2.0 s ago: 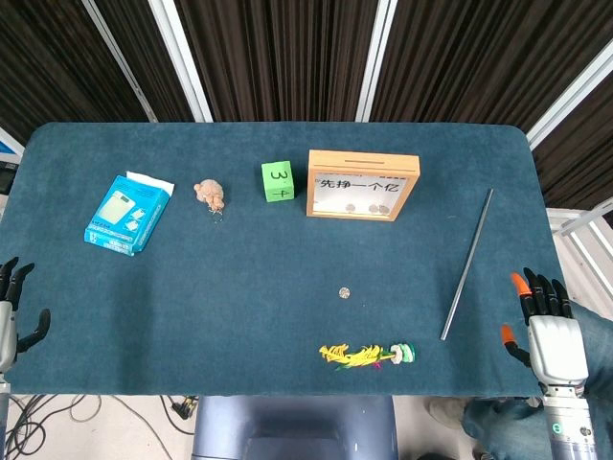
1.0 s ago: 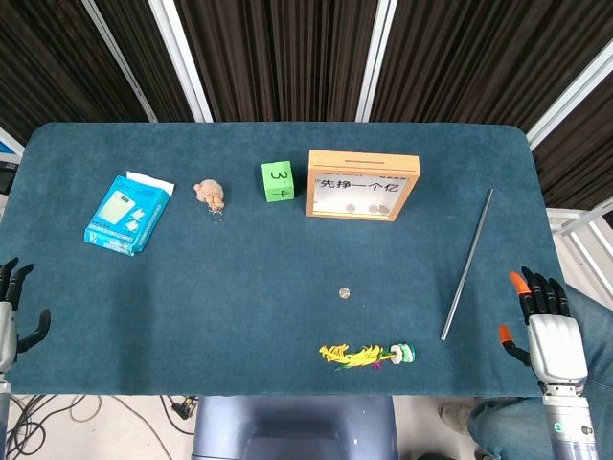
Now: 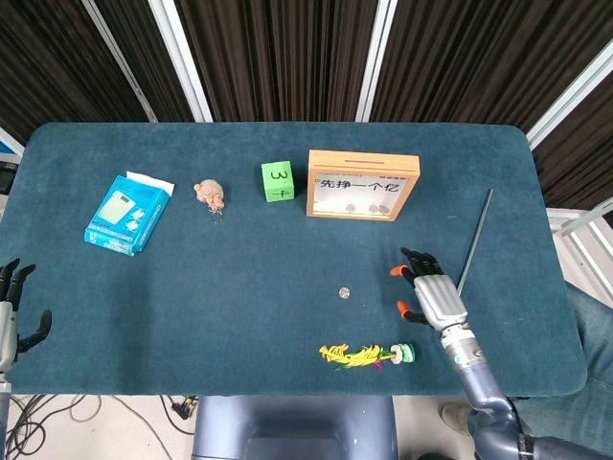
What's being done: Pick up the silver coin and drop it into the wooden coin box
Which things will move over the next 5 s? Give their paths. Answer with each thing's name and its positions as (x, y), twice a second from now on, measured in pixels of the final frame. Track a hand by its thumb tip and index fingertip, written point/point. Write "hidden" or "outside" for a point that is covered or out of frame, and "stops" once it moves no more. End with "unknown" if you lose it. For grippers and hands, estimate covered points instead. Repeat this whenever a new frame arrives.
silver coin: (344, 292) (344, 292) (344, 292) (344, 292) (344, 292) (344, 292) (344, 292) (343, 289) (347, 293) (351, 290) (362, 274)
right hand: (399, 302)/(392, 273) (370, 308)/(360, 281) (357, 310)/(347, 286) (354, 310)/(346, 288) (352, 310)/(344, 291) (351, 310)/(343, 291) (351, 309)/(342, 290) (348, 305)/(341, 288) (346, 295)/(347, 291) (351, 292)/(351, 288) (360, 276)/(362, 272)

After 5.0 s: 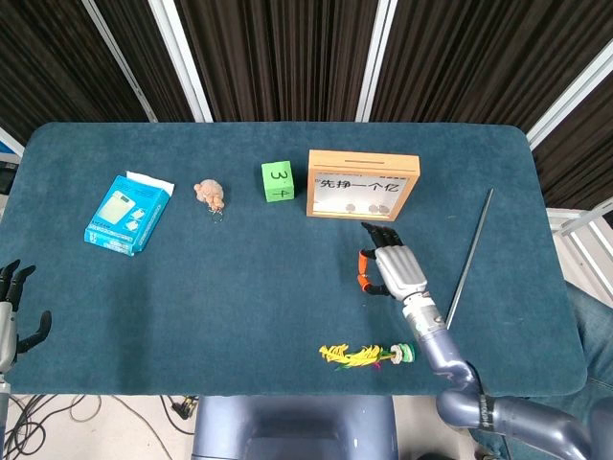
silver coin: (362, 274) (387, 221) (385, 164) (384, 148) (377, 147) (370, 153) (368, 155) (366, 156) (363, 157) stops
right hand: (360, 276)/(362, 272) (385, 223)/(388, 219) (382, 166)/(386, 162) (382, 149)/(386, 146) (376, 148)/(379, 145) (370, 154)/(372, 151) (367, 156)/(370, 153) (365, 157)/(368, 154) (361, 158)/(365, 155) stops

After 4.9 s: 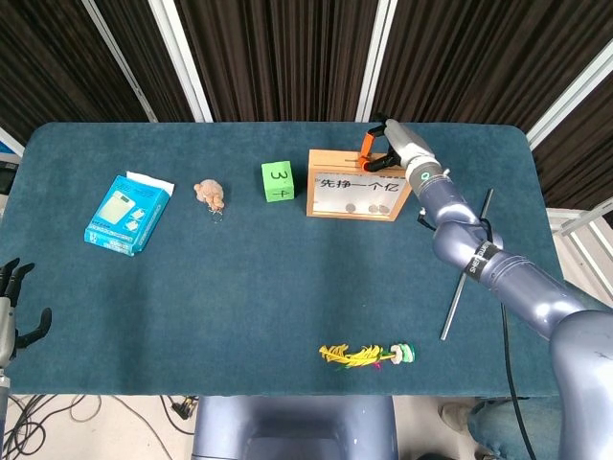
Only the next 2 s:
silver coin: (361, 158) (358, 158) (357, 160) (357, 198) (356, 208)
right hand: (360, 159)/(363, 156) (357, 159)/(360, 156) (358, 159)/(358, 155) (360, 154)/(357, 147) (389, 154)/(385, 129)

